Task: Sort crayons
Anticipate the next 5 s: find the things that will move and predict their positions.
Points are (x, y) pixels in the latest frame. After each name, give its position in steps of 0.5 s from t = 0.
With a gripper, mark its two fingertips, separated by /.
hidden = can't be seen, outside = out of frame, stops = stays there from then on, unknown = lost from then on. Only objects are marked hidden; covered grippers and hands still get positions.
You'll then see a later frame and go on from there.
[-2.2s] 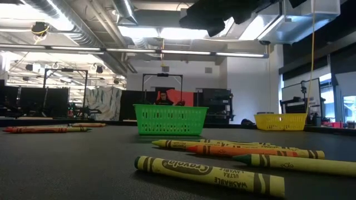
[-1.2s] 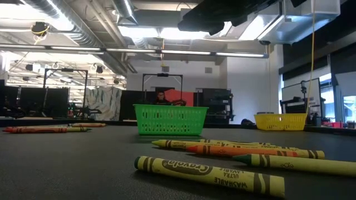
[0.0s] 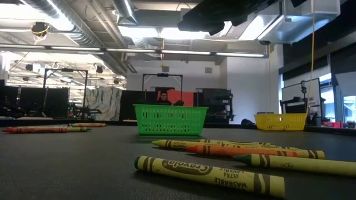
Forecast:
green crayon: (227, 142) (227, 142) (227, 142) (227, 142) (227, 142) (227, 142) (226, 142) (217, 135) (200, 109) (173, 85) (164, 91)
left gripper: outside outside (130, 14)/(132, 11) (141, 25)/(143, 21) (141, 27)/(143, 22) (141, 27)/(143, 23) (141, 28)/(144, 23) (144, 29)/(146, 25) (144, 28)/(147, 24) (146, 25)/(148, 20) (147, 23)/(149, 18)
right gripper: (180, 29)/(179, 26) (230, 50)/(233, 46) (272, 68)/(279, 65) (269, 86)/(276, 84) (241, 110)/(252, 107) (227, 128)/(241, 132) (227, 138)/(236, 142) (231, 135)/(234, 137) (217, 111)/(220, 114) (183, 88)/(185, 90) (173, 93)/(175, 94)

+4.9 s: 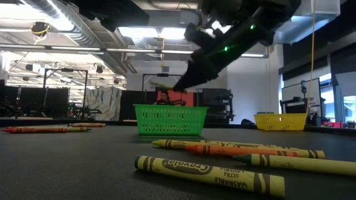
green crayon: (164, 87) (166, 105) (168, 123) (169, 130) stops
right gripper: (173, 89)/(175, 91) (173, 107)/(175, 109) (174, 100)/(177, 101) (182, 73)/(185, 76) (207, 83)/(212, 87) (224, 131)/(233, 136) (228, 141)/(237, 146) (225, 136)/(235, 143) (229, 138)/(238, 144) (234, 141)/(240, 145) (237, 141)/(242, 144)

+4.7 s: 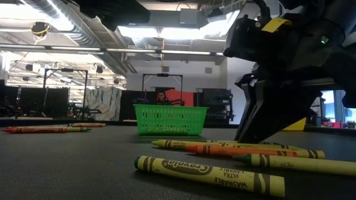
green crayon: (244, 143) (237, 127) (196, 85) (174, 99) (171, 123) (170, 127) (169, 130) stops
right gripper: (236, 142)/(241, 145) (229, 127)/(233, 129) (192, 84)/(195, 86) (172, 98)/(175, 100) (171, 121)/(175, 123) (170, 121)/(175, 123) (175, 104)/(180, 106) (202, 85)/(210, 87) (231, 114)/(244, 117) (237, 135)/(251, 140) (238, 144)/(250, 149)

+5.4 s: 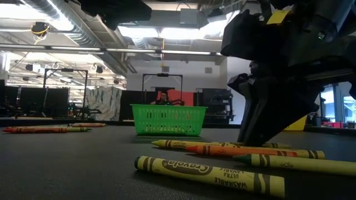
yellow-green crayon: (251, 146) (229, 117) (191, 94) (175, 99) (172, 116) (170, 126) (170, 131) stops
left gripper: (149, 18)/(152, 12) (149, 18)/(152, 12) (147, 17)/(150, 10) (135, 14)/(137, 8) (111, 13)/(113, 9) (101, 12)/(103, 9) (101, 12)/(103, 9) (101, 12)/(103, 9) (101, 12)/(104, 9) stops
right gripper: (240, 144)/(246, 148) (221, 119)/(226, 121) (184, 95)/(187, 96) (171, 98)/(174, 100) (170, 112)/(175, 114) (174, 103)/(179, 105) (182, 79)/(186, 82) (194, 74)/(198, 78) (202, 77)/(206, 81) (192, 111)/(198, 117) (183, 140)/(189, 146)

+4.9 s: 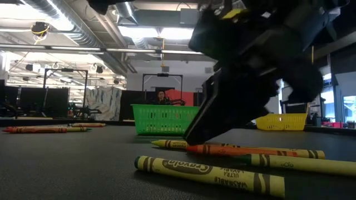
yellow-green crayon: (192, 146) (193, 143) (193, 143) (192, 113) (184, 89) (175, 85) (173, 105) (172, 126) (171, 130) stops
right gripper: (184, 138)/(191, 145) (187, 143)/(191, 146) (189, 143)/(191, 146) (190, 114)/(193, 116) (183, 89)/(186, 91) (173, 84)/(176, 85) (172, 102)/(177, 104) (172, 121)/(178, 123) (176, 95)/(181, 98) (201, 77)/(206, 80) (250, 87)/(269, 86)

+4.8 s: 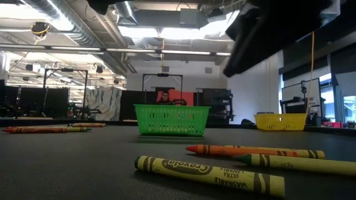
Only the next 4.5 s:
yellow-green crayon: (275, 152) (275, 152) (275, 152) (276, 152) (277, 152) (278, 151) (251, 132) (201, 91) (174, 95) (171, 122)
right gripper: (224, 73)/(229, 77) (254, 110)/(272, 113) (255, 134)/(271, 140) (257, 141)/(271, 148) (262, 145)/(274, 151) (267, 148)/(277, 153) (246, 132)/(253, 136) (197, 91)/(202, 93) (172, 95)/(175, 96) (171, 120)/(175, 121)

